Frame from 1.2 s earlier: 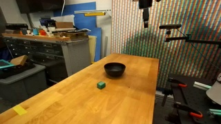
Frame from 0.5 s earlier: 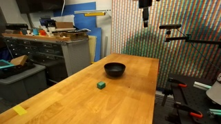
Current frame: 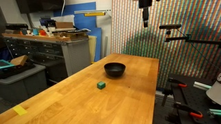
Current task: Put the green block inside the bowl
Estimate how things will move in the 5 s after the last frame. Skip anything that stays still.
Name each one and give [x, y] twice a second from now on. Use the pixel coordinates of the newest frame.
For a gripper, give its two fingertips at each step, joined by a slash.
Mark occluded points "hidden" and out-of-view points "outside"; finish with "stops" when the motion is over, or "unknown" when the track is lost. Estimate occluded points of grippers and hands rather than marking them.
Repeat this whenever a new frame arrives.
gripper: [145, 27]/[146, 27] [145, 29]/[144, 30] [139, 34]/[136, 36] [133, 40]/[127, 44] [125, 49]/[117, 53] [116, 56]/[107, 61] [109, 63]/[99, 69] [104, 72]/[94, 79] [106, 77]/[97, 85] [108, 80]/[100, 88] [109, 80]/[100, 88]

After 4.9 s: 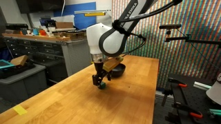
green block: [101, 85] [101, 85] [102, 85] [102, 82] [102, 71] [105, 60] [111, 57] [115, 62] [116, 67] [117, 69] hidden
gripper: [109, 80]/[101, 88] [107, 82]/[101, 88] [106, 83]/[101, 87] [106, 82]/[101, 85] [105, 71]/[101, 73] [108, 60]/[104, 61] [115, 57]/[110, 58] [119, 62]/[114, 64] [120, 67]/[116, 69] [120, 70]/[116, 72] [121, 63]/[113, 67]

